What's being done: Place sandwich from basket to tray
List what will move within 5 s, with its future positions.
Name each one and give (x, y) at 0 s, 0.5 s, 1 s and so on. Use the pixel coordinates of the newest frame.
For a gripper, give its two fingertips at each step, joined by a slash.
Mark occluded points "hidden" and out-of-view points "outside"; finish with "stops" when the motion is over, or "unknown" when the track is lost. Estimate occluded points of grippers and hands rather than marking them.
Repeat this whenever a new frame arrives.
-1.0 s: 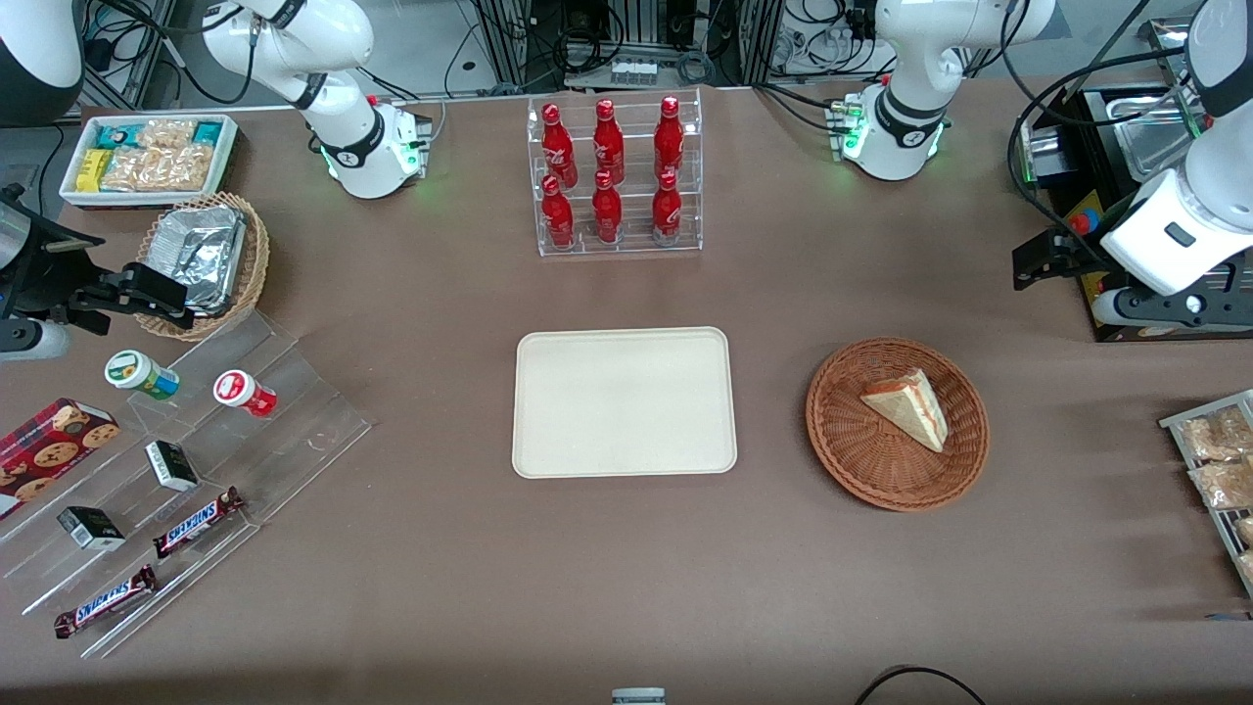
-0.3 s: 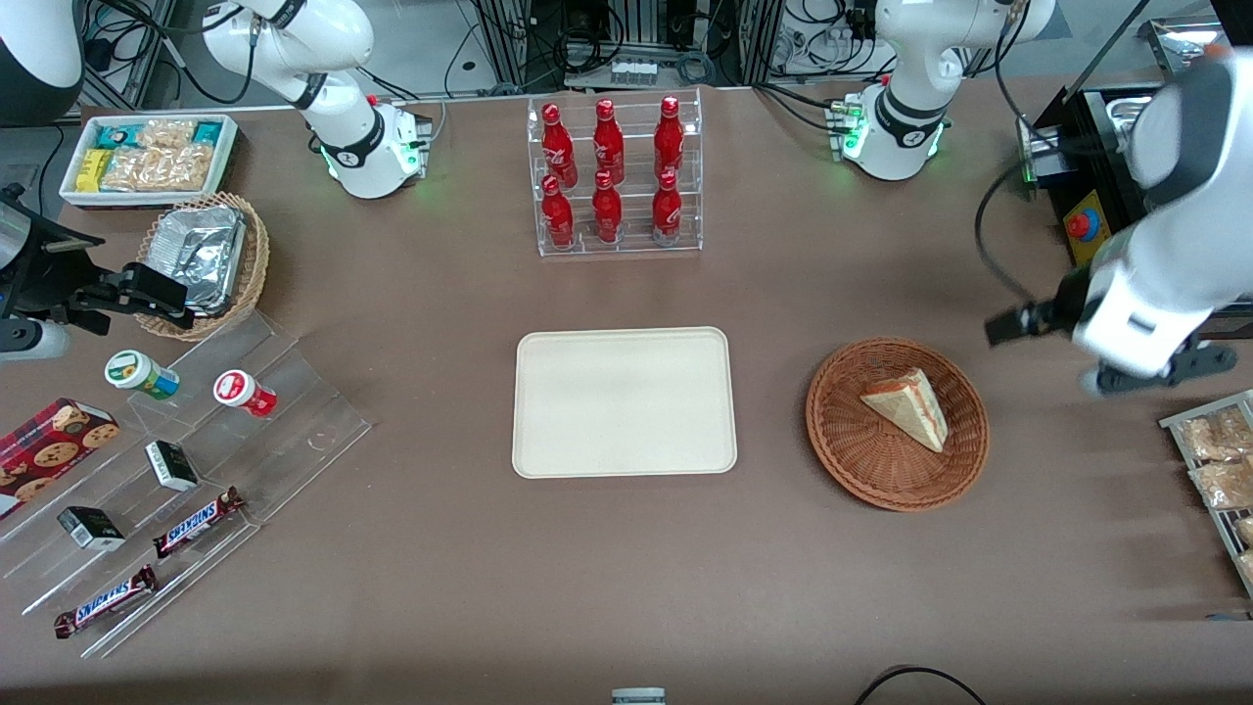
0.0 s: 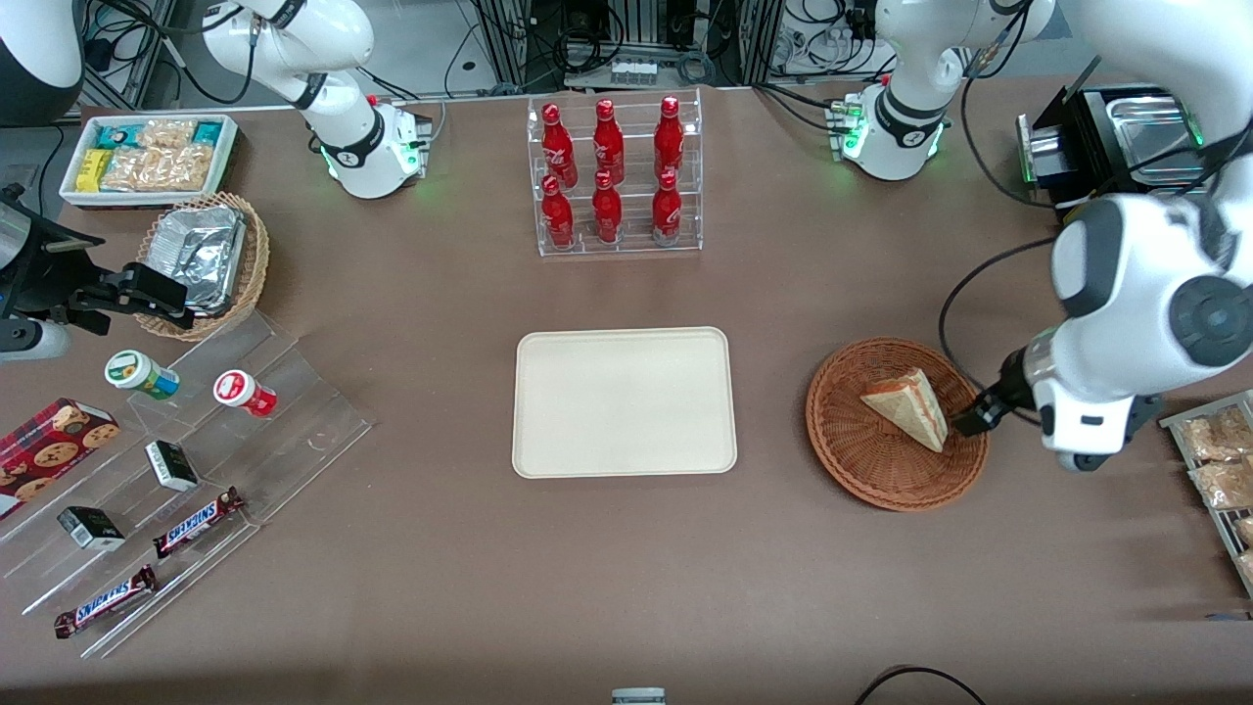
triangular sandwich: (908, 407) (908, 407) (908, 407) (908, 407) (910, 411) (903, 398) (747, 413) (710, 412) (676, 411) (641, 409) (640, 409)
gripper: (959, 419)/(1004, 377) (929, 431)/(960, 387) (909, 425)/(936, 381) (896, 414)/(923, 373) (906, 403)/(916, 389) (903, 372)/(911, 366) (734, 380)/(743, 378) (640, 386)/(648, 385) (639, 387)/(649, 386) (620, 390)/(667, 385) (708, 372)/(772, 347)

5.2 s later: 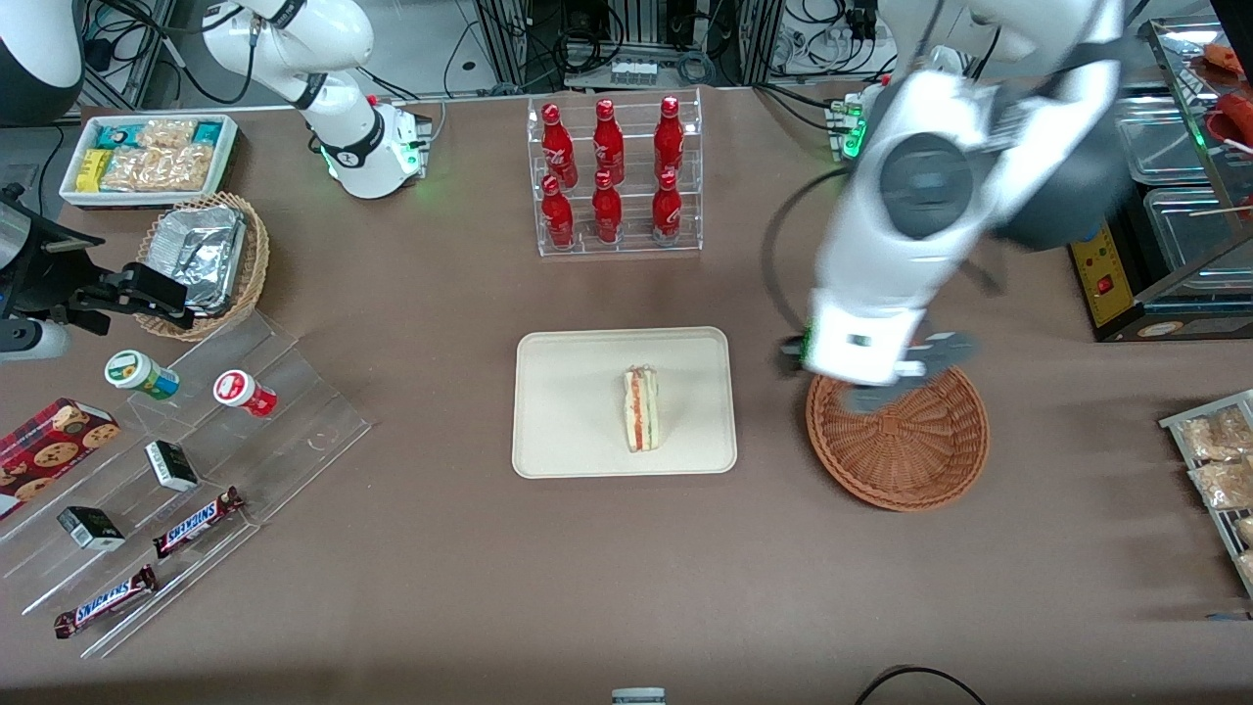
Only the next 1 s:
gripper: (805, 371)/(868, 335) (997, 321)/(1070, 284) (1068, 244)/(1150, 219)

